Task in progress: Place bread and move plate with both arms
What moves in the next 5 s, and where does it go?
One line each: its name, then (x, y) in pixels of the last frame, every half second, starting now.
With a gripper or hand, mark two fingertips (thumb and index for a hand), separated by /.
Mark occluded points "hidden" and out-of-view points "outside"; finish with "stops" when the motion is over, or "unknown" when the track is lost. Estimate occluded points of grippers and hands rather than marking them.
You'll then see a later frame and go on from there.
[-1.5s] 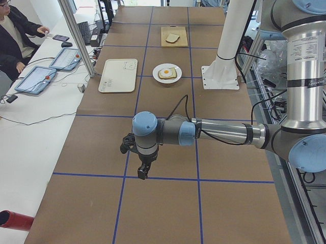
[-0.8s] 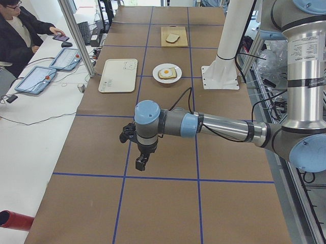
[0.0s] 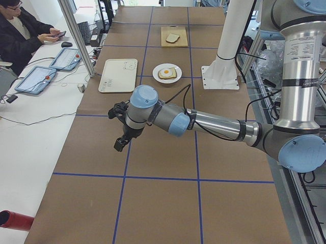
hand on the left: (54, 35)/(59, 38) (56, 34)/(61, 37) (58, 33)/(63, 35) stops

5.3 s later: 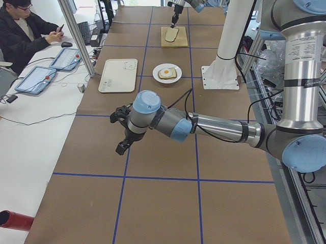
plain bread slice: (172, 35) (168, 43) (163, 50) (159, 58) (163, 67) (164, 69) stops
left gripper: (118, 152)/(121, 155) (118, 152)/(121, 155) (118, 153)/(121, 156) (118, 153)/(121, 156) (118, 154)/(121, 156) (121, 145)/(124, 148) (124, 134)/(127, 136) (123, 123)/(127, 125) (128, 111)/(131, 113) (142, 98)/(145, 100) (156, 85)/(158, 87)
right gripper: (171, 27)/(173, 28) (169, 35)/(170, 36) (166, 43)/(168, 44) (164, 51)/(165, 53) (168, 59)/(169, 61) (163, 52)/(164, 53) (155, 41)/(157, 42) (150, 29)/(152, 30) (148, 22)/(150, 23) outside outside

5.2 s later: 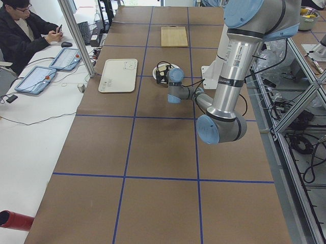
plain bread slice: (164, 71) (164, 71) (164, 70) (163, 64) (162, 59) (152, 59) (135, 64) (119, 70) (110, 73) stops
white round plate: (167, 73) (167, 73) (167, 73) (165, 68) (163, 64) (154, 64) (139, 69) (123, 74) (115, 77) stops
toast with fried egg: (168, 74) (168, 74) (167, 73) (165, 68) (164, 63) (155, 64) (140, 69) (124, 74) (116, 76) stops
left gripper: (161, 80)/(163, 83) (167, 80)/(168, 83) (170, 79)/(171, 81) (170, 74)/(170, 76) (169, 69)/(169, 71) (161, 68)/(162, 70) (148, 71)/(149, 73) (134, 73)/(135, 75) (129, 78)/(131, 80) (135, 85)/(137, 86) (124, 112)/(127, 113)

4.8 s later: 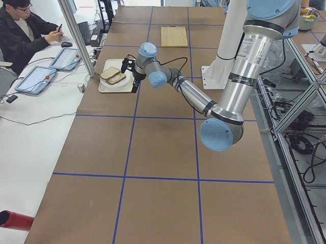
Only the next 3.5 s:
left gripper: (132, 91)/(135, 93) (115, 134)/(119, 135) (110, 167)/(115, 169) (129, 182)/(133, 183) (142, 191)/(146, 192) (143, 192)/(147, 193) (145, 193)/(149, 194) (146, 193)/(150, 195)

